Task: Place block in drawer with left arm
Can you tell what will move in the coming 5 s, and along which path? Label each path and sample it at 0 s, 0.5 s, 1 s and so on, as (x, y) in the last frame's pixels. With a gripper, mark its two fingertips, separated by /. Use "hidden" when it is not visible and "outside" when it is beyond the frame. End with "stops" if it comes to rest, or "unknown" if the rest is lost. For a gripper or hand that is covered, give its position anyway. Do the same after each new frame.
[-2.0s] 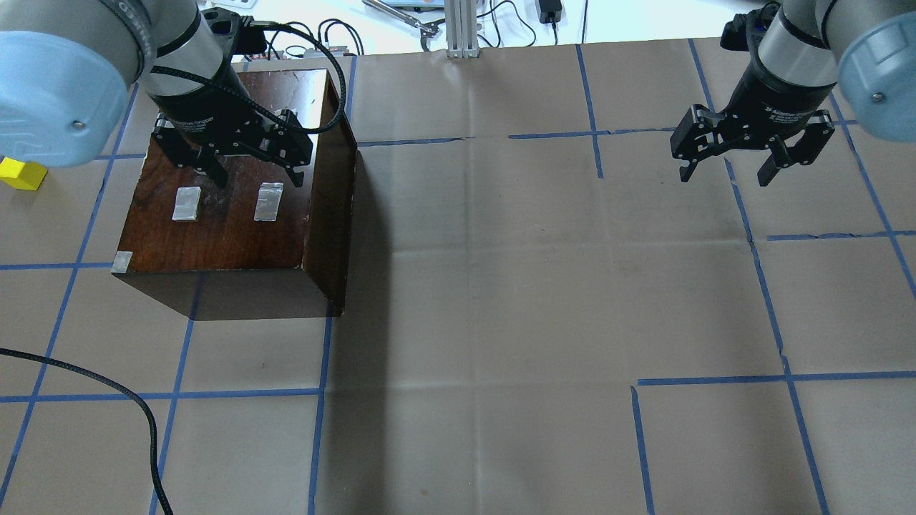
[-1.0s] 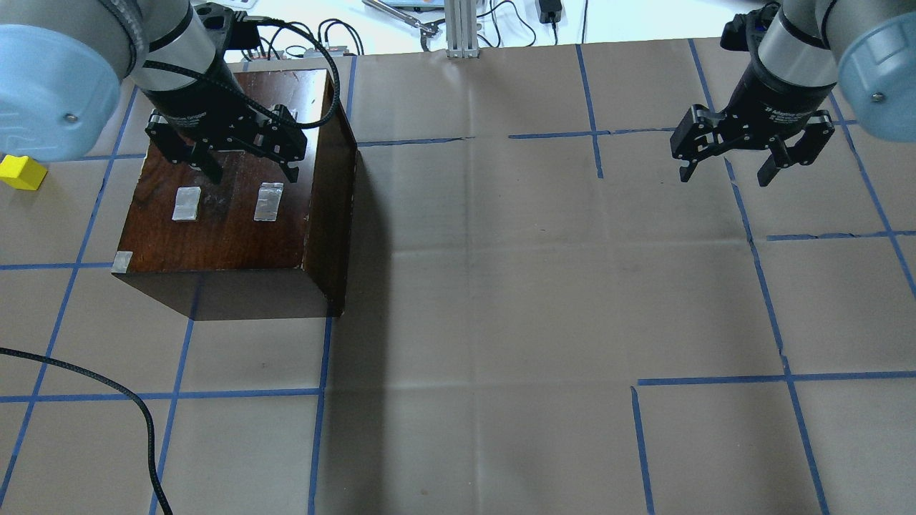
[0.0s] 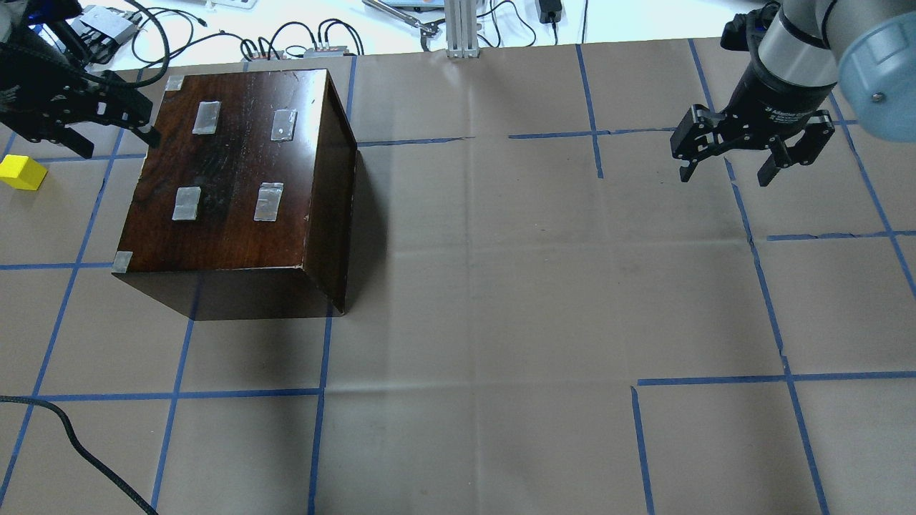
robot's left gripper: (94, 152)/(156, 142) (28, 166)/(80, 156) (35, 175)/(79, 164) (62, 180)/(101, 167) (90, 184)/(126, 172) (105, 187)/(139, 175) (115, 192)/(149, 181) (120, 194)/(153, 182) (115, 195)/(149, 184) (101, 189)/(136, 179) (93, 188)/(129, 178)

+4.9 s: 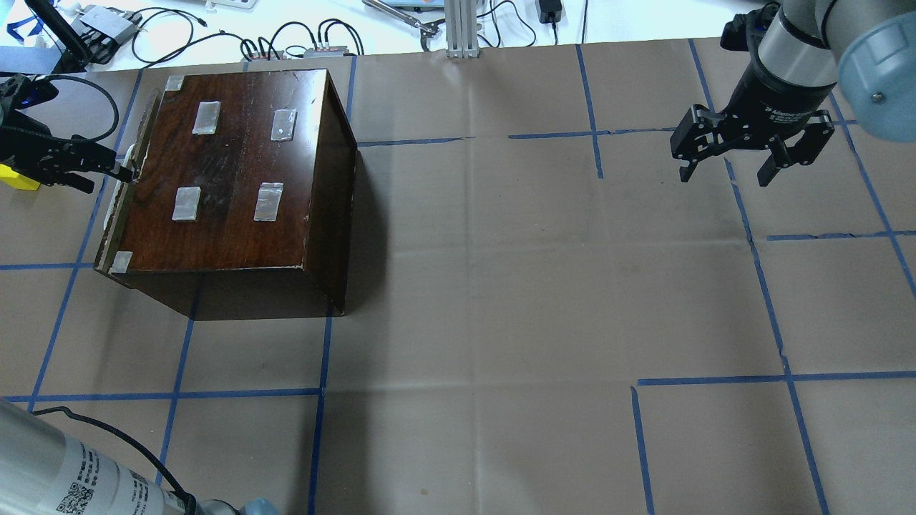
wooden drawer: (160, 192) (151, 195) (143, 196) (131, 196) (120, 196) (108, 197) (97, 199) stops
robot's left gripper: (95, 187)/(131, 177) (85, 193)/(121, 183) (73, 195)/(112, 187) (58, 190)/(99, 183) (43, 194)/(85, 186) (30, 196)/(73, 189) (16, 197)/(61, 191) outside/(38, 178) outside/(17, 157) outside outside

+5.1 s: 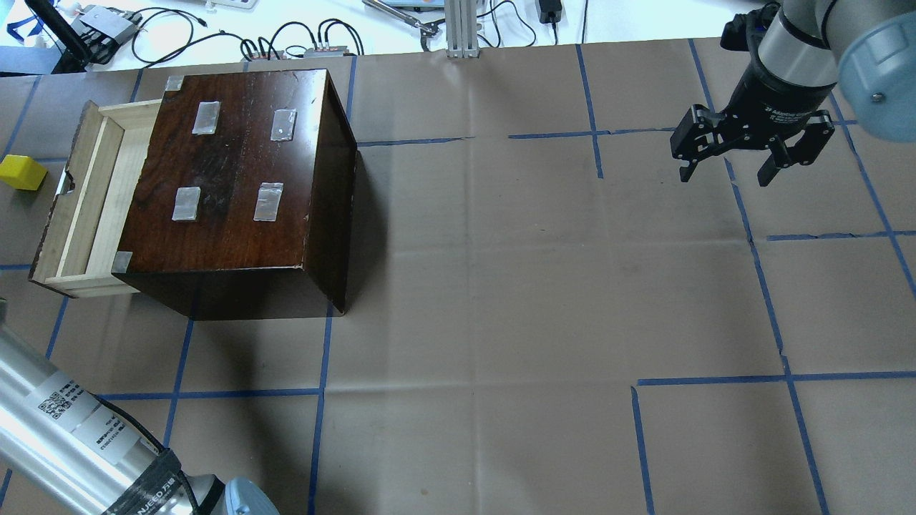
yellow block: (21, 172) (21, 172) (21, 172) (18, 169) (14, 166) hidden hidden hidden (37, 177) (64, 171) (94, 173)
robot's left gripper: outside outside/(7, 161) outside/(26, 174) (5, 179)/(31, 179) outside/(17, 171) outside outside outside (5, 196)/(36, 194) (52, 180)/(84, 177) (81, 183)/(111, 180)

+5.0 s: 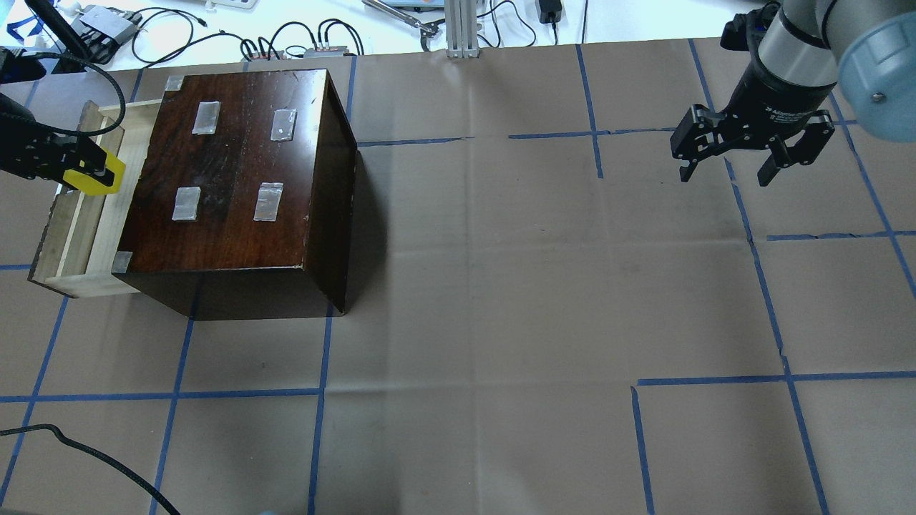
yellow block: (94, 173) (108, 179) (113, 197) (116, 217) (117, 226) stops
robot's left gripper: (81, 183)/(111, 180) (97, 191)/(126, 187) (81, 181)/(127, 176) (44, 162)/(101, 157) (47, 158)/(109, 148) (130, 152)/(195, 136) (188, 168)/(256, 154) (210, 181)/(281, 172) (218, 194)/(289, 188) (230, 195)/(299, 198) (229, 192)/(298, 197)

